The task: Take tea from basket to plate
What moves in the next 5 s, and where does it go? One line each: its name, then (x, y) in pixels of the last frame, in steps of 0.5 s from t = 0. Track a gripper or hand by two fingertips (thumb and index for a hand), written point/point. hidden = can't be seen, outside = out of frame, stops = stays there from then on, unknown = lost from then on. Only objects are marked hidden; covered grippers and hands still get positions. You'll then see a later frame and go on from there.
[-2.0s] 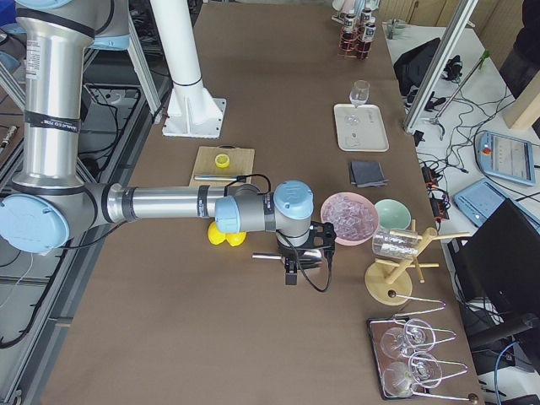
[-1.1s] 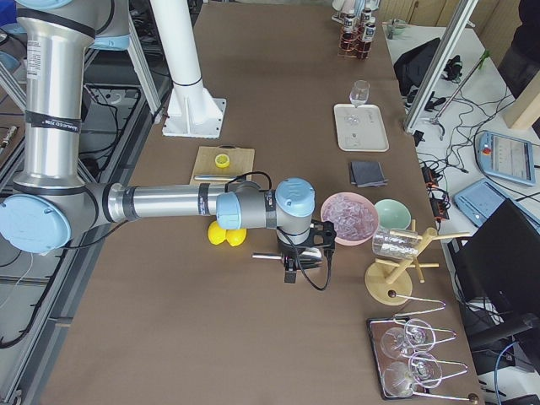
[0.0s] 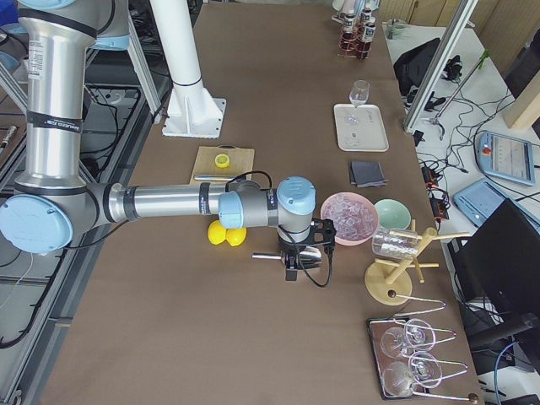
tea bottle: (365, 39) (365, 39) (365, 39) (365, 39) (365, 38) (365, 37) (365, 35) (361, 36) (350, 40) (338, 45) (323, 64)
copper wire basket: (355, 39) (355, 39) (355, 39) (355, 39) (355, 38) (354, 36) (354, 34) (349, 35) (338, 39) (326, 43) (311, 61)
robot's left gripper: outside outside outside outside outside outside outside outside outside outside (311, 23)/(315, 22)
robot's right gripper: (291, 248)/(291, 276) (291, 248)/(291, 276) (291, 248)/(291, 276) (290, 248)/(291, 276) (291, 247)/(291, 275) (291, 247)/(291, 275) (291, 246)/(291, 274) (303, 227)/(307, 254) (316, 194)/(324, 218) (312, 166)/(326, 186) (316, 132)/(333, 149)

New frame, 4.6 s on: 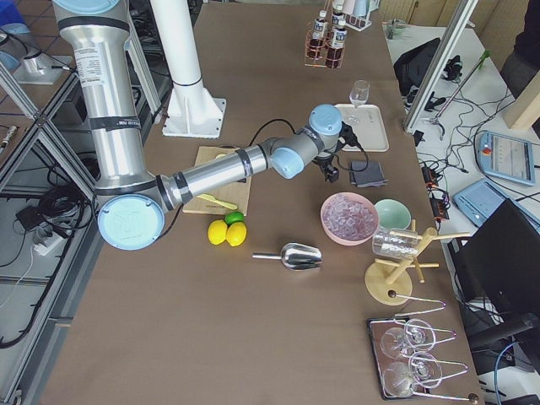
tea bottle: (336, 46) (319, 69) (302, 93) (299, 100) (299, 104) (301, 107) stops
copper wire basket: (324, 44) (308, 66) (291, 89) (289, 97) (289, 101) (291, 104) stops
robot's left gripper: outside (307, 29)/(311, 29) (289, 51)/(294, 51) (290, 61)/(295, 61) stops
robot's right gripper: (312, 160)/(327, 179) (317, 127)/(335, 143) (321, 107)/(342, 120) (318, 93)/(342, 98) (315, 88)/(340, 91) (308, 83)/(332, 87) (303, 84)/(326, 90) (294, 83)/(315, 91) (286, 82)/(305, 89) (289, 88)/(308, 92) (294, 88)/(311, 91)

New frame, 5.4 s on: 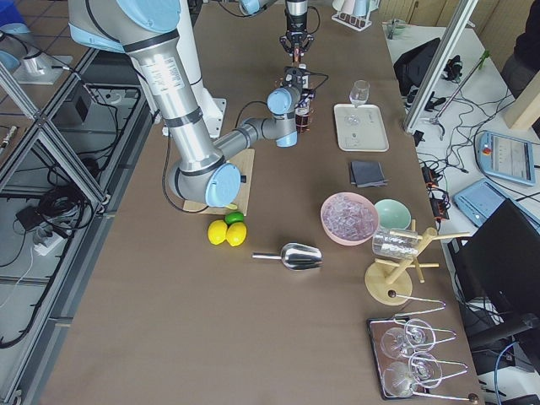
tea bottle: (302, 110) (306, 102) (311, 93) (317, 86) (342, 87) (356, 93) (360, 105) (364, 116) (364, 121) stops
copper wire basket: (293, 107) (293, 107) (293, 107) (293, 107) (293, 107) (296, 101) (302, 88) (307, 76) (315, 60) (323, 43) (341, 35)
robot's left gripper: (292, 64)/(297, 63) (292, 64)/(297, 64) (292, 64)/(297, 63) (292, 64)/(297, 64) (292, 64)/(297, 64) (292, 64)/(297, 63) (296, 53)/(301, 53) (307, 34)/(312, 34) (316, 14)/(321, 14) outside outside
robot's right gripper: (296, 88)/(311, 91) (301, 89)/(308, 90) (304, 80)/(311, 81) (317, 60)/(325, 62) (341, 55)/(349, 58) (373, 75)/(380, 78) (375, 96)/(382, 100) (370, 99)/(376, 103) (368, 100)/(374, 103) (365, 100)/(371, 104) (361, 98)/(373, 105)

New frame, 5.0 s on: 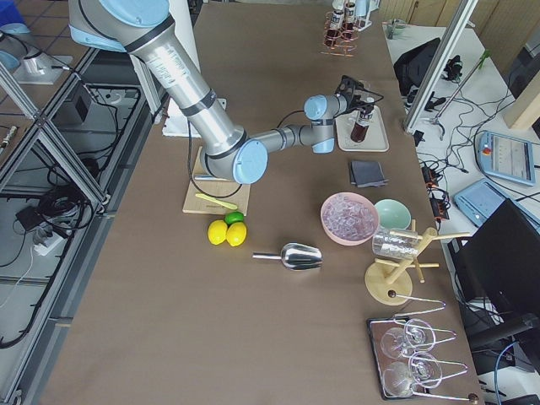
copper wire basket: (341, 35) (348, 35) (354, 35) stops
robot's right gripper: (361, 98)/(373, 105) (360, 96)/(377, 106) (359, 97)/(377, 107) (361, 91)/(379, 103) (355, 116)/(375, 128) (344, 172)/(361, 191) (321, 207)/(330, 232) (301, 216)/(305, 241) (282, 244)/(282, 272) (272, 268)/(272, 298) (271, 274)/(271, 303)

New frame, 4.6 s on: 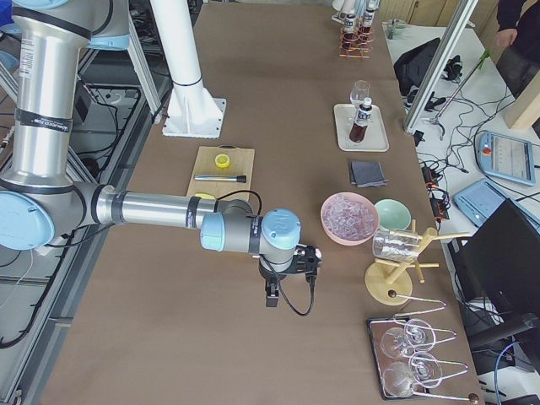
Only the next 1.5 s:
human hand: (510, 43)/(500, 47) (503, 48)/(494, 51) (497, 53)/(488, 55) (491, 58)/(483, 58)

